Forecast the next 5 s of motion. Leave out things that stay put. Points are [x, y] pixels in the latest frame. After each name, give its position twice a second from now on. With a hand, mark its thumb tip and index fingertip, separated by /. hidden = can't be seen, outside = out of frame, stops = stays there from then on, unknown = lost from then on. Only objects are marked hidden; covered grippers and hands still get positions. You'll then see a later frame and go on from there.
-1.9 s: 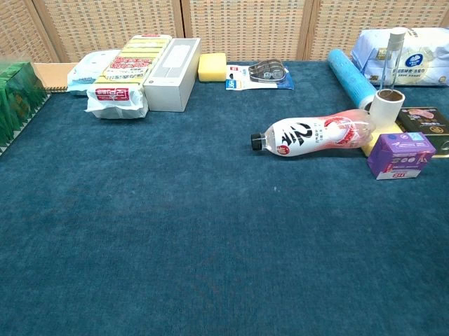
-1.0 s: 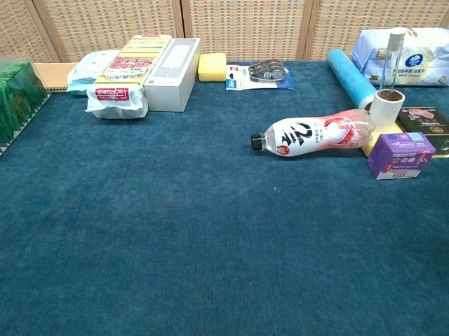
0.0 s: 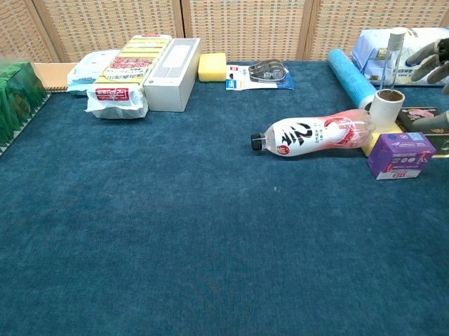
clear glass test tube with white stopper: [389, 74] [389, 74] [377, 76] [384, 74] [384, 78] [384, 78] [388, 76] [389, 70] [398, 53] [413, 41] [435, 35]
right robot hand: [412, 125]/[407, 63] [400, 114]/[394, 56] [379, 109]/[373, 53] [379, 96]/[373, 44] [379, 98]/[377, 63] [377, 94]/[380, 69] [379, 86]/[386, 64] [379, 77]/[390, 56] [389, 57]/[402, 35] [411, 33]/[430, 8] outside

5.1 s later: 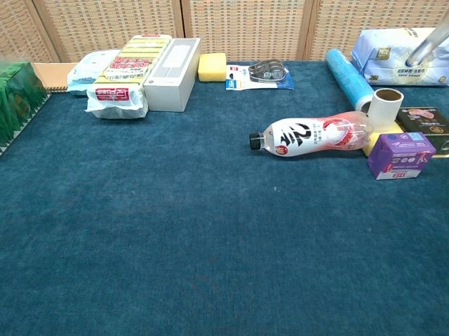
clear glass test tube with white stopper: [440, 34] hidden hidden hidden hidden hidden hidden hidden hidden hidden [448, 165]

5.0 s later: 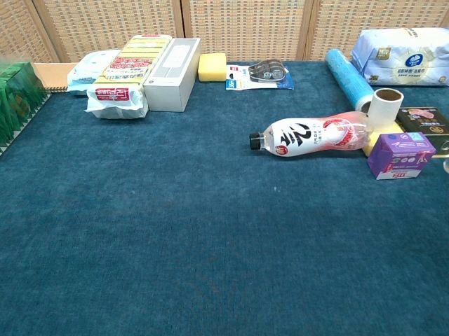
clear glass test tube with white stopper: [448, 165] hidden [445, 72] [432, 38] [410, 32] [406, 36] [406, 46] [399, 57] [391, 67] [384, 71] [382, 73]
right robot hand: outside outside outside outside [393, 2]/[413, 0] [386, 12]/[405, 6] [384, 31]/[403, 22] [376, 51]/[393, 39] [368, 62]/[384, 48] [367, 61]/[366, 43] [397, 45]/[388, 6]

